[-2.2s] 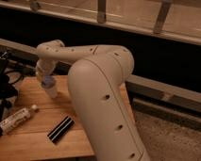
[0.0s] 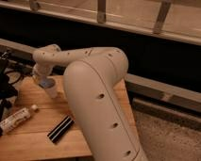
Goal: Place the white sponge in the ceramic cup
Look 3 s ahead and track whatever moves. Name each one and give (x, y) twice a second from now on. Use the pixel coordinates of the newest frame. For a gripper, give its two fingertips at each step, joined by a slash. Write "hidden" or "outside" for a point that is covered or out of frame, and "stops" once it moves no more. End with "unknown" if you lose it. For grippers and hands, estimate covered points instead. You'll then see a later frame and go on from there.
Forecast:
robot's right gripper: (35, 85)/(40, 80) (34, 86)/(40, 81) (37, 81)/(38, 81) (36, 85)/(44, 78) (34, 88)/(49, 76) (33, 87)/(49, 75) (33, 80)/(48, 67)

